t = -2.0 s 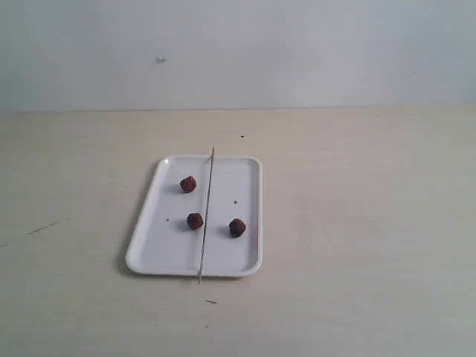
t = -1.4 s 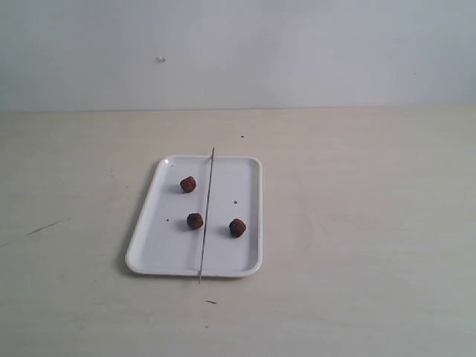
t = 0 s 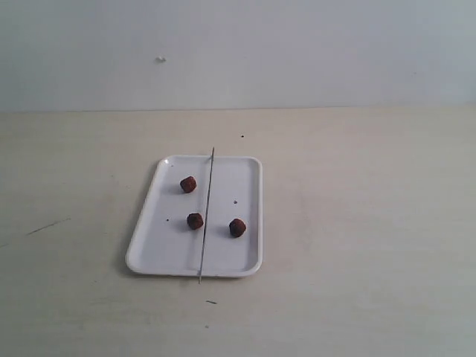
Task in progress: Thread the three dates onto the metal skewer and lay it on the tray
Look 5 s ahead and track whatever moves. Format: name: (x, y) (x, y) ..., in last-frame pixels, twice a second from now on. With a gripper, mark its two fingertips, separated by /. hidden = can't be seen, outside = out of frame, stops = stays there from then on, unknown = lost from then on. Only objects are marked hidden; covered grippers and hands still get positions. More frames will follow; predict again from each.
thin metal skewer: (206, 215) (206, 215) (206, 215) (206, 215) (206, 215) (206, 215) (206, 215) (206, 215) (209, 214) (233, 178) (283, 89)
robot's right gripper: outside (332, 172)/(332, 172) (197, 233)/(198, 233) (190, 242)/(222, 238) (179, 238)/(210, 235) (185, 247)/(213, 245) (190, 255)/(215, 253) (195, 254)/(210, 254) (208, 260)/(210, 259) (214, 250)/(216, 250) (269, 106)/(271, 105)

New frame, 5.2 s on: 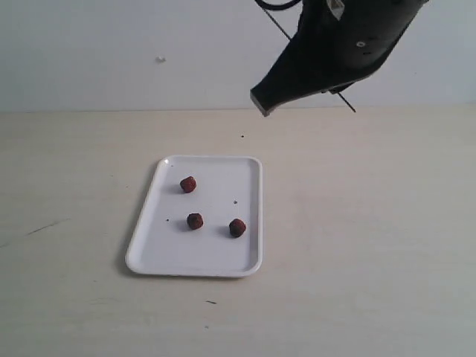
thin metal skewer: (303, 53) (349, 48) (353, 65) (341, 67) (334, 68) (332, 68) (331, 67) stops
robot's left gripper: outside outside outside outside (126, 77)/(127, 77) (164, 128)/(166, 129) (185, 155)/(208, 172) (176, 158)/(197, 182) (177, 175)/(197, 199) (182, 179)/(196, 197) (182, 181)/(196, 198)
robot's right gripper: (315, 87)/(317, 86) (383, 79)/(385, 78) (369, 114)/(370, 113) (363, 115)/(365, 115) (356, 118)/(357, 118) (353, 117)/(355, 117) (350, 116)/(352, 116) (349, 115)/(350, 115) stops

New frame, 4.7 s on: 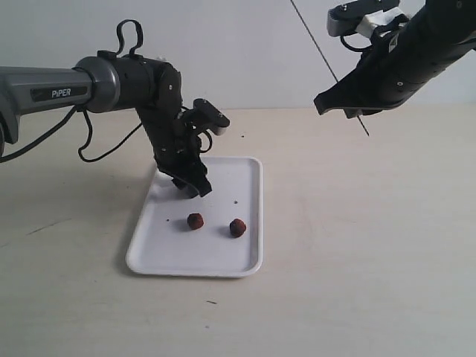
thin metal skewer: (328, 65) (328, 65) (314, 75) (274, 96) (225, 122) (209, 128) (207, 120) (210, 120) stops
robot's left gripper: (182, 181)/(196, 197) (183, 184)/(193, 196) (180, 150)/(193, 156) (156, 62)/(163, 49) (135, 44)/(141, 31) (140, 43)/(145, 29) (150, 44)/(155, 31) (153, 44)/(158, 31) (155, 43)/(160, 30) (160, 42)/(166, 29) (160, 41)/(166, 29)
robot's right gripper: (348, 113)/(349, 113) (347, 113)/(348, 113) (345, 113)/(346, 112) (284, 167)/(285, 167) (262, 173)/(263, 172) (240, 186)/(241, 186) (236, 179)/(237, 178) (237, 176)/(238, 176) (238, 176)/(239, 176) stops

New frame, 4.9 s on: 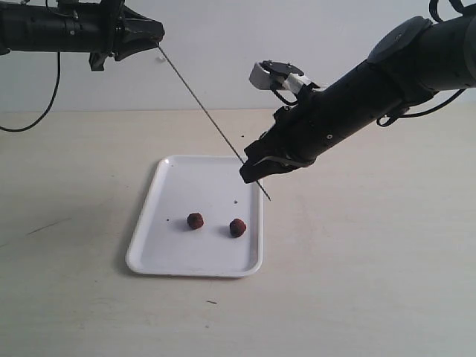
thin metal skewer: (213, 120) (216, 118) (212, 106) (206, 78) (200, 50) (198, 43) (205, 38) (215, 31) (241, 62) (273, 90) (287, 99)
dark red date: hidden hidden hidden hidden hidden hidden hidden (213, 31) (242, 67) (274, 94) (288, 105)
robot's left gripper: (159, 41)/(165, 29) (162, 42)/(168, 30) (174, 44)/(179, 31) (190, 46)/(196, 34) (205, 47)/(211, 36) (204, 53)/(216, 32) (181, 49)/(192, 28) (157, 59)/(165, 43) (177, 130)/(189, 136) (184, 174)/(198, 192) (203, 189)/(220, 210)
robot's right gripper: (241, 177)/(242, 177) (243, 173)/(244, 173) (232, 153)/(233, 153) (218, 107)/(220, 107) (208, 92)/(209, 92) (206, 88)/(207, 88) (215, 83)/(216, 83) (226, 74)/(227, 74) (266, 103)/(267, 103) (302, 129)/(303, 129) (308, 139)/(309, 139)

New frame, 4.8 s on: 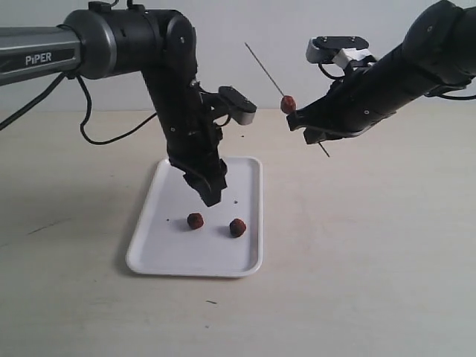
thin metal skewer: (287, 100) (288, 99) (288, 98) (289, 98) (288, 99) (288, 100) (288, 102) (262, 125) (231, 121) (218, 113) (209, 107)
dark red date: (288, 105) (289, 104) (289, 104) (289, 103) (289, 104) (289, 105) (288, 107) (263, 129) (235, 127) (223, 121) (214, 116)
dark red date: (195, 221) (195, 221) (195, 221) hidden hidden hidden hidden (152, 34) (141, 30) (135, 31) (133, 34)
robot's left gripper: (201, 184)/(216, 205) (187, 202)/(206, 221) (191, 204)/(209, 224) (187, 214)/(205, 234) (188, 217)/(204, 235) (190, 218)/(200, 230) (200, 159)/(214, 164) (170, 50)/(175, 35) (143, 35)/(146, 17) (142, 37)/(145, 19) (135, 40)/(139, 23)
robot's right gripper: (307, 139)/(308, 139) (308, 139)/(309, 138) (308, 138)/(309, 138) (308, 138)/(309, 138) (308, 138)/(309, 138) (308, 138)/(309, 138) (308, 140)/(309, 140) (292, 163)/(293, 163) (263, 164)/(263, 163) (247, 159)/(247, 159) (241, 157)/(242, 157)

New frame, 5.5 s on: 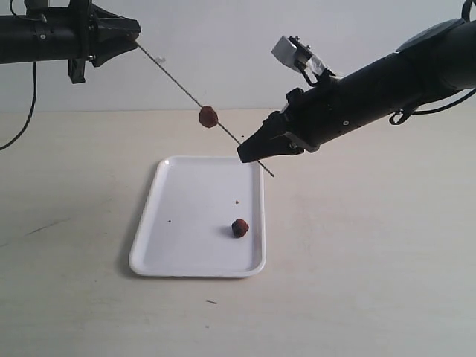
thin metal skewer: (204, 108) (205, 105) (196, 98) (175, 74) (167, 50) (169, 42) (186, 45) (244, 35) (268, 61) (292, 88) (312, 109)
dark red date: (208, 117) (209, 113) (202, 108) (181, 83) (171, 59) (179, 59) (197, 63) (253, 47) (276, 72) (299, 97) (317, 118)
dark red date: (132, 36) (135, 35) (135, 33) (141, 33) (157, 38) (172, 46) (189, 48) (243, 34) (267, 60) (290, 86) (309, 107)
robot's left gripper: (137, 42)/(141, 24) (140, 42)/(144, 24) (141, 40)/(144, 23) (147, 39)/(150, 22) (162, 43)/(166, 25) (176, 54)/(183, 29) (168, 63)/(180, 37) (166, 95)/(181, 85) (192, 171)/(214, 183) (226, 193)/(258, 212) (223, 217)/(254, 235)
robot's right gripper: (236, 155)/(237, 155) (237, 152)/(238, 152) (227, 146)/(228, 146) (205, 120)/(206, 120) (191, 93)/(192, 94) (191, 86)/(192, 87) (204, 102)/(205, 102) (272, 74)/(273, 74) (312, 138)/(313, 138) (334, 138)/(335, 138) (331, 139)/(332, 139)

